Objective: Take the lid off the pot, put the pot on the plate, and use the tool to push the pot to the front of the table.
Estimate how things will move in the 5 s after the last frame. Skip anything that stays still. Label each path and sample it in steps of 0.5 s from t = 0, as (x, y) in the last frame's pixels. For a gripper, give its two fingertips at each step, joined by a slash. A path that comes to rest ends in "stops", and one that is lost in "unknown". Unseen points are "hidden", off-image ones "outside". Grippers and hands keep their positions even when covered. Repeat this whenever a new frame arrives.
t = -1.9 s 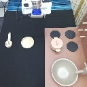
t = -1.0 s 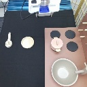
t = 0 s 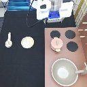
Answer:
pink pot lid: (57, 43) (57, 43) (57, 43) (57, 43) (57, 43) (57, 43) (57, 43) (57, 43) (57, 43) (57, 41) (56, 36)
gripper: (47, 24)/(59, 23) (48, 34)/(60, 33) (49, 43)/(60, 42) (49, 44)/(59, 43) (50, 44)/(60, 43) (53, 44)/(62, 43) (53, 43)/(62, 42) (55, 43)/(60, 43) (57, 43)/(58, 43) (56, 41)/(57, 41) (55, 35)/(56, 35)

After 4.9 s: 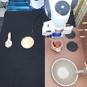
pink pot lid: (56, 36) (54, 33) (54, 32) (54, 30) (54, 32) (55, 34) (54, 35) (54, 36) (53, 36) hidden hidden
gripper: (55, 36)/(56, 36) (54, 32)/(55, 32) (53, 31)/(54, 31) (53, 30)/(54, 30) (55, 29)/(56, 29) (55, 33)/(56, 33) (53, 35)/(56, 35) (52, 32)/(62, 31) (53, 30)/(63, 30) (51, 33)/(63, 33) (45, 40)/(55, 40)

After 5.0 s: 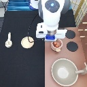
pink pot with food: (57, 45) (57, 45) (57, 45) (57, 45) (56, 44) (55, 44) (54, 44) (52, 42) (46, 40) (40, 38) (32, 37)
gripper: (45, 40)/(55, 40) (44, 45)/(54, 45) (45, 44)/(54, 44) (45, 43)/(54, 43) (47, 43)/(53, 44) (50, 44)/(51, 44) (50, 44)/(51, 44) (45, 41)/(47, 41) (39, 38)/(41, 38) (34, 36)/(36, 36) (25, 34)/(27, 34)

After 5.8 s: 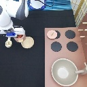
pink pot with food: (20, 36) (23, 39) (25, 41) (27, 41) (28, 41) stops
gripper: (13, 35)/(15, 35) (16, 38)/(18, 38) (20, 41)/(21, 41) (21, 41)/(22, 41) (22, 42)/(24, 42) (19, 41)/(23, 41) (10, 33)/(19, 34) outside/(10, 30) outside/(5, 30) outside/(9, 35) (5, 38)/(13, 38)

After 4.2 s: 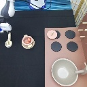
cream slotted spatula: (9, 40) (9, 40) (9, 40) (9, 40) (8, 40) (9, 37) (11, 30) (16, 23) (23, 24) (26, 27) (27, 28)
gripper: outside/(6, 32) (2, 37)/(11, 37) (5, 38)/(14, 38) (5, 38)/(12, 38) (8, 38)/(10, 38) (8, 36)/(10, 36) (10, 27)/(12, 27) (15, 20)/(17, 20) (22, 23)/(24, 23) (26, 26)/(27, 25) (26, 27)/(28, 26)

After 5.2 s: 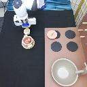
pink pot with food: (27, 41) (27, 41) (28, 46) (28, 50) (29, 53) (29, 53) (29, 53) (30, 55) (30, 56) (29, 58) (27, 60)
cream round plate: (28, 43) (28, 43) (29, 48) (29, 52) (30, 54) (30, 54) (30, 54) (31, 57) (31, 58) (30, 60) (28, 62)
cream slotted spatula: (27, 28) (28, 29) (26, 33) (25, 38) (26, 39) (27, 35) (27, 40) (29, 43) (34, 45) (37, 48) (33, 49)
gripper: (26, 27)/(28, 27) (27, 28)/(29, 27) (25, 32)/(27, 32) (24, 37)/(26, 37) (25, 38)/(27, 38) (26, 32)/(28, 32) (26, 38)/(28, 38) (28, 42)/(30, 42) (34, 43)/(36, 43) (36, 46)/(38, 46) (33, 48)/(35, 48)

